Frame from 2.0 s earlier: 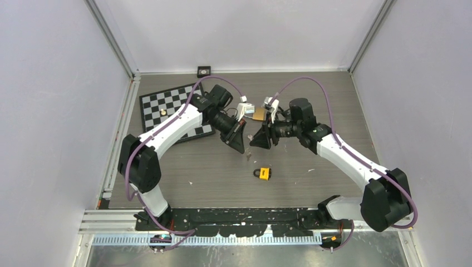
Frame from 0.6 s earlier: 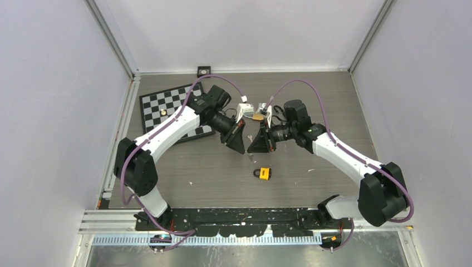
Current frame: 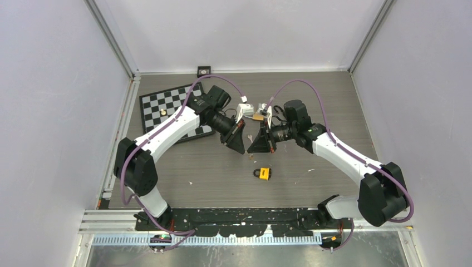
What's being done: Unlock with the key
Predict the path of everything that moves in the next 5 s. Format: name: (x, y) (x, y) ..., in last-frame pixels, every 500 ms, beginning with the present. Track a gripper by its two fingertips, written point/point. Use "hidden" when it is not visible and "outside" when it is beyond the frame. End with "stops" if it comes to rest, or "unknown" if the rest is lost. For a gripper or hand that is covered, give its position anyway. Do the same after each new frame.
yellow padlock: (263, 173) (263, 173) (263, 173) (263, 173) hidden (247, 160) (250, 154) (252, 149) stops
small silver keys on a ring: (251, 155) (261, 144) (279, 128) (289, 123) (290, 125) (286, 131) (274, 145) (268, 150) stops
robot's left gripper: (245, 152)/(245, 152) (240, 146)/(243, 154) (243, 146)/(246, 164) (266, 162)/(261, 182) (266, 169)/(264, 177) (246, 154)/(246, 162) (251, 151)/(251, 157) (253, 149)/(254, 154) stops
robot's right gripper: (248, 151)/(248, 151) (255, 144)/(255, 144) (281, 117)/(281, 117) (292, 117)/(292, 117) (291, 119)/(291, 119) (288, 122)/(288, 122) (271, 141)/(271, 141) (266, 146)/(266, 145) (263, 149)/(263, 149) (263, 148)/(263, 148) (263, 145)/(263, 145)

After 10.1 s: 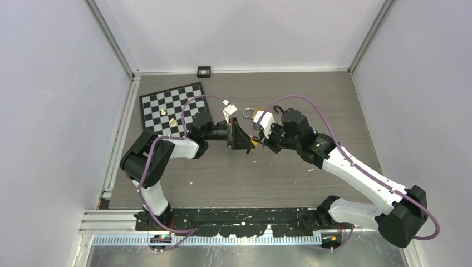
yellow padlock: (252, 142) (251, 139) (254, 149) (251, 148) (247, 149) (245, 156) (240, 162) (235, 167) stops
small silver keys on a ring: (261, 145) (260, 142) (263, 136) (267, 146) (265, 155) (263, 154) (261, 158) (258, 165) (257, 169) (251, 176) (249, 173)
robot's left gripper: (255, 143)/(255, 146) (254, 140)/(255, 143) (257, 148)/(255, 153) (252, 149)/(252, 156) (248, 145)/(248, 154) (248, 153)/(247, 162) (243, 158)/(241, 168) (238, 163)/(234, 173) stops
robot's right gripper: (261, 140)/(261, 139) (261, 137)/(261, 136) (271, 132)/(271, 132) (271, 138)/(271, 138) (262, 156)/(262, 156) (261, 150)/(261, 149) (259, 153)/(259, 152) (256, 162)/(256, 162) (257, 166)/(257, 166) (253, 175)/(253, 175) (250, 172)/(250, 171)

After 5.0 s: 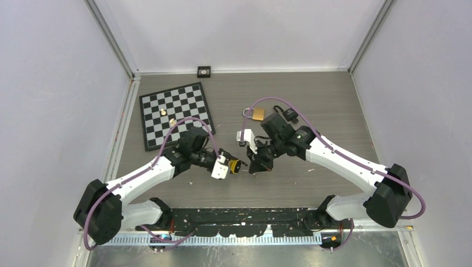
robot's right gripper: (250, 171)/(250, 171) (250, 169)/(250, 168) (250, 173)/(250, 172) (247, 168)/(247, 168) (246, 164)/(246, 163) stops

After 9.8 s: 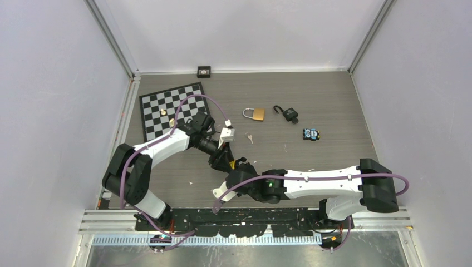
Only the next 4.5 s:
yellow padlock: (232, 164) (231, 164) (230, 164) (231, 163) (232, 162) (232, 161) (232, 159) (231, 155) (230, 150) (230, 146)
robot's left gripper: (235, 164)/(234, 172) (235, 164)/(233, 171) (233, 165)/(233, 172) (234, 162)/(233, 168) (234, 161)/(234, 167) (235, 161)/(234, 168) (235, 159)/(234, 166) (234, 153)/(233, 161) (233, 144)/(232, 153) (232, 143)/(233, 153)
robot's right gripper: (241, 165)/(241, 165) (240, 165)/(240, 165) (239, 166)/(239, 166) (240, 163)/(240, 163) (240, 163)/(240, 163) (241, 164)/(240, 164) (239, 170)/(238, 164) (240, 160)/(241, 146) (251, 140)/(256, 132) (246, 140)/(250, 138)

